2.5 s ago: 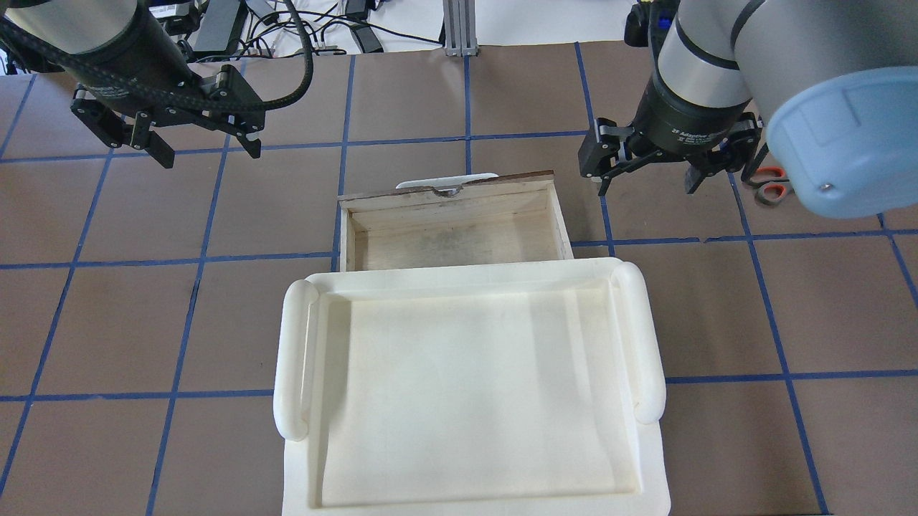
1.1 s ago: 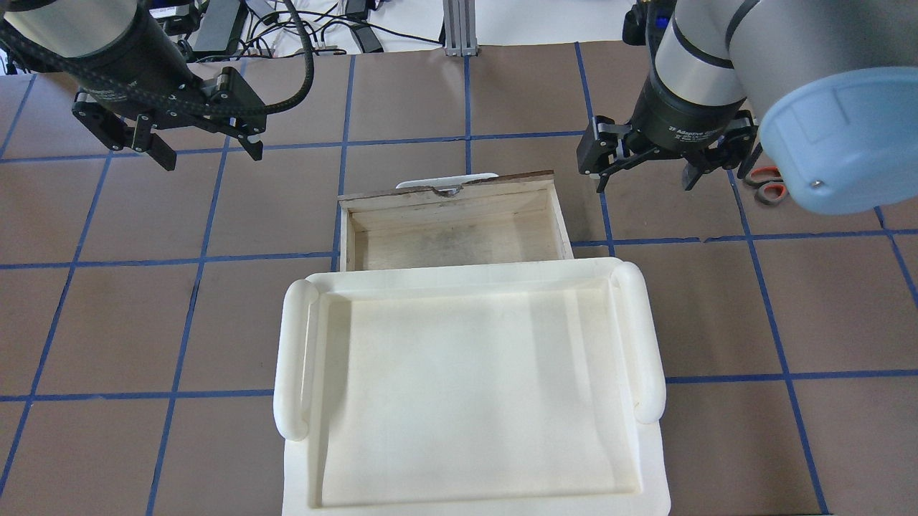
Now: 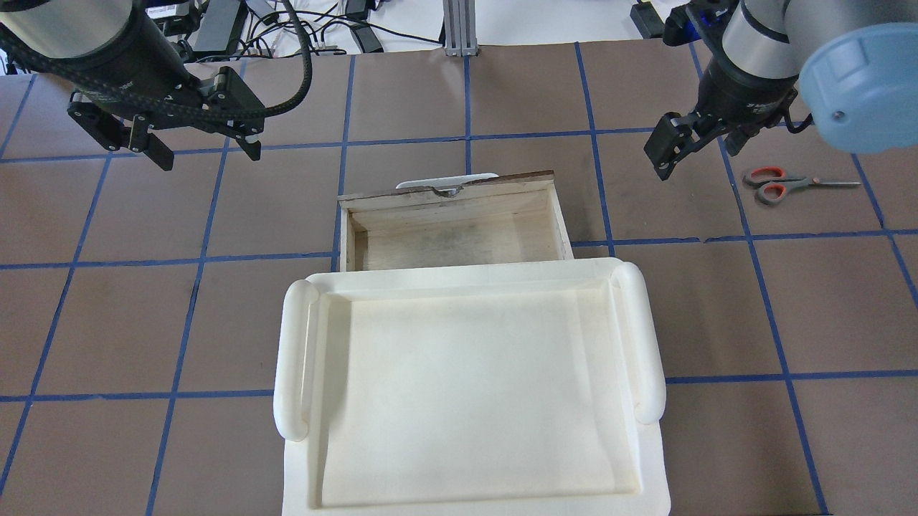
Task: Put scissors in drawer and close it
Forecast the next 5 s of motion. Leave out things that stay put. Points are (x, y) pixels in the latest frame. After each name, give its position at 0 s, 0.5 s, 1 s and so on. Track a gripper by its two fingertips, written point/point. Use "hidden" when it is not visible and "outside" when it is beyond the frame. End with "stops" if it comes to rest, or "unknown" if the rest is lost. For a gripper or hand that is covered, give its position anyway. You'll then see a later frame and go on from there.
orange and grey scissors: (792, 183) (792, 183) (792, 183) (792, 183) (792, 183) (792, 183) (792, 183) (793, 171) (794, 159) (784, 144) (705, 137)
robot's right gripper: (663, 172)/(727, 150) (734, 168)/(775, 132) (774, 171)/(789, 127) (796, 169)/(797, 124) (816, 177)/(812, 133) (816, 184)/(809, 142) (812, 195)/(805, 156) (811, 191)/(806, 162) (811, 178)/(809, 165) (803, 144)/(800, 130) (727, 134)/(722, 119)

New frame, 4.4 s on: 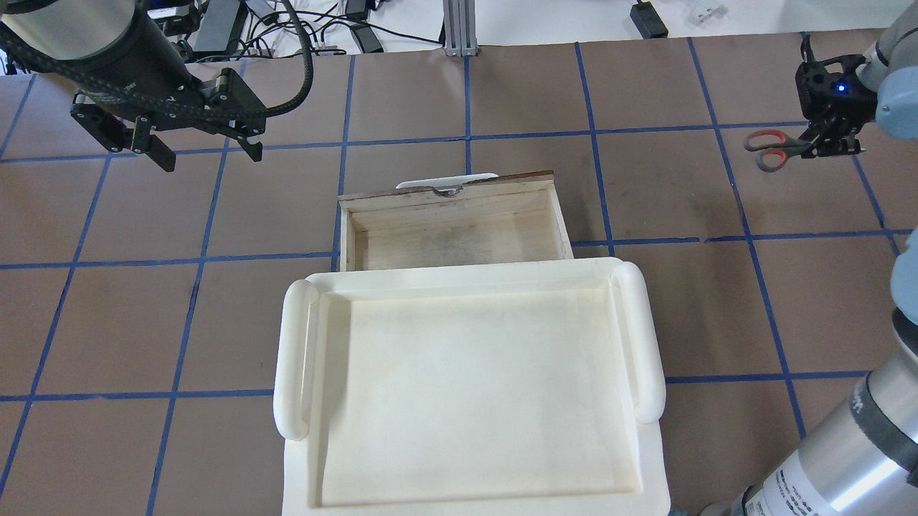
orange and grey scissors: (795, 149) (736, 134) (611, 148) (543, 185) (474, 222) (451, 247) (456, 254) stops
robot's left gripper: (177, 165)/(257, 155) (177, 165)/(257, 155) (177, 165)/(257, 155) (173, 164)/(254, 154) (170, 164)/(251, 154) (169, 165)/(251, 155) (167, 166)/(248, 158) (169, 160)/(250, 151) (176, 135)/(258, 119) (231, 124)/(303, 108) (313, 121)/(373, 106)
robot's right gripper: (811, 151)/(808, 138) (754, 133)/(749, 118) (625, 150)/(619, 135) (523, 198)/(518, 182) (479, 230)/(474, 214) (471, 252)/(466, 238) (469, 262)/(468, 240) (473, 224)/(494, 176) (519, 173)/(574, 141) (610, 142)/(679, 126) (658, 123)/(732, 113)

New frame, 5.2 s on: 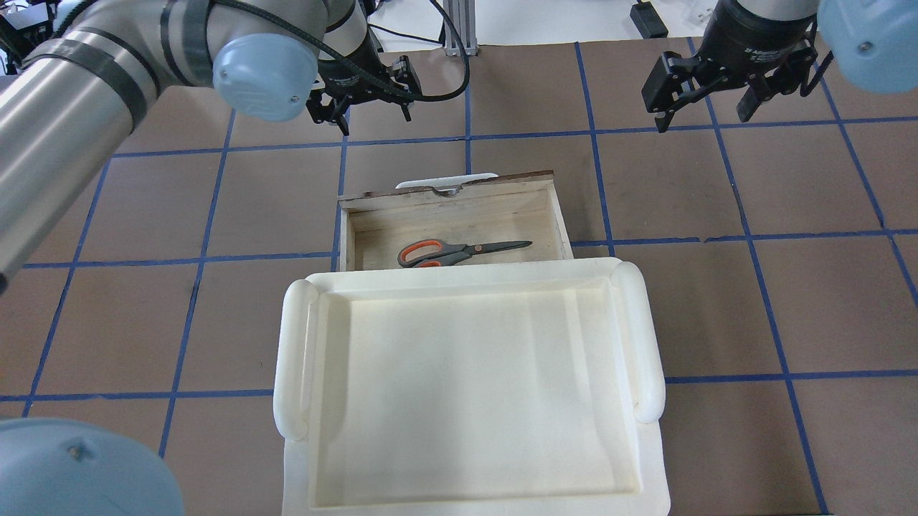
robot's left gripper: (348, 130)/(405, 116) (398, 154)/(450, 142) (412, 159)/(461, 147) (421, 169)/(469, 160) (421, 179)/(470, 170) (420, 186)/(470, 176) (423, 190)/(473, 180) (423, 192)/(475, 182) (421, 187)/(472, 176) (418, 171)/(470, 160) (418, 177)/(469, 168)
robot's right gripper: (664, 126)/(740, 116) (669, 145)/(747, 134) stops

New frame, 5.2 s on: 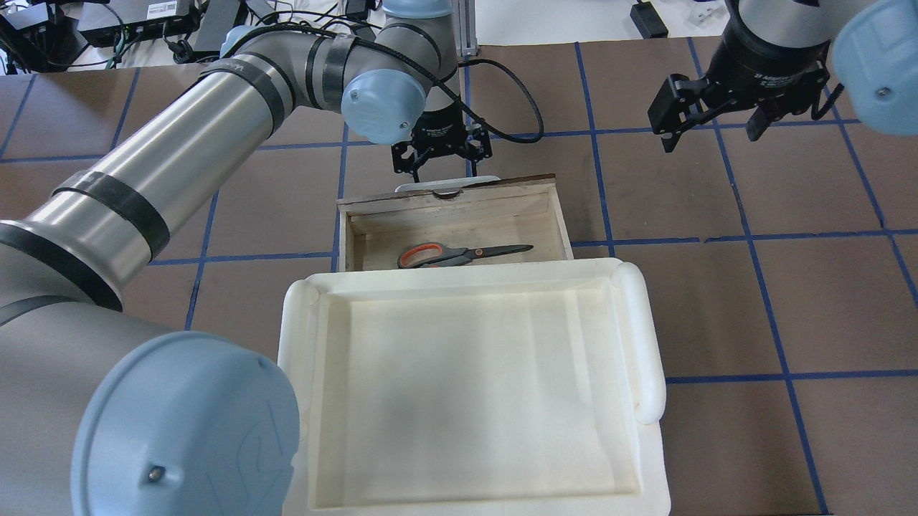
orange and grey scissors: (456, 257) (456, 258) (456, 260) (456, 261) (456, 262) (456, 262) (456, 262) (461, 272) stops
wooden drawer with white handle: (453, 236) (453, 238) (453, 240) (452, 241) (453, 243) (453, 244) (453, 244) (458, 255) stops
robot's left gripper: (419, 182)/(471, 173) (422, 189)/(474, 180) (421, 192)/(474, 182) (419, 192)/(472, 182) (418, 191)/(472, 181) (416, 180)/(470, 170) (422, 180)/(477, 170) (431, 192)/(486, 184) (430, 196)/(487, 188) (430, 202)/(487, 194) (427, 212)/(484, 205)
robot's right gripper: (670, 144)/(748, 134) (670, 144)/(748, 133) (670, 143)/(748, 133) (668, 145)/(746, 135) (664, 146)/(741, 136) (661, 142)/(735, 132) stops

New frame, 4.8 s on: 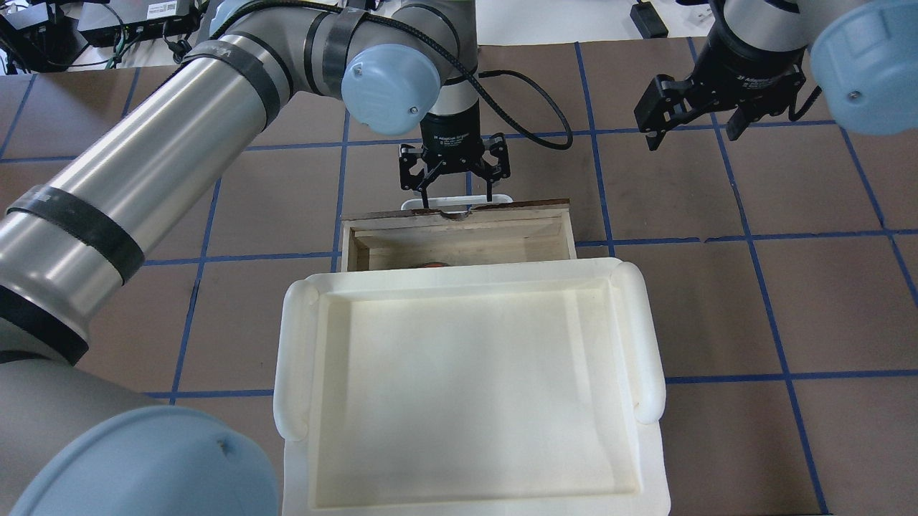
wooden drawer with white handle: (459, 258) (458, 263) (457, 266) (456, 271) (455, 275) (456, 285) (457, 294) (459, 303) (460, 314) hidden hidden
robot's left gripper: (428, 208)/(485, 201) (425, 214)/(483, 207) (423, 221)/(482, 214) (420, 225)/(480, 219) (418, 233)/(478, 227) (416, 242)/(476, 236) (417, 249)/(477, 243) (416, 261)/(478, 255) (418, 273)/(480, 265) (420, 289)/(482, 279) (423, 296)/(484, 284)

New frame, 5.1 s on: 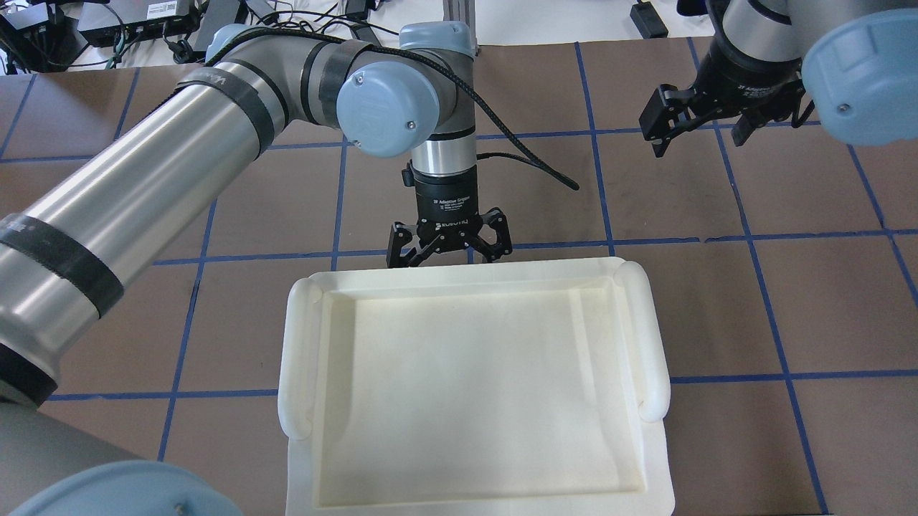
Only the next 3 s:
robot's left gripper: (424, 297)/(485, 285) (428, 301)/(489, 287) (419, 287)/(482, 274) (373, 225)/(439, 212) (232, 143)/(304, 138) (198, 109)/(274, 103) (209, 117)/(286, 110)

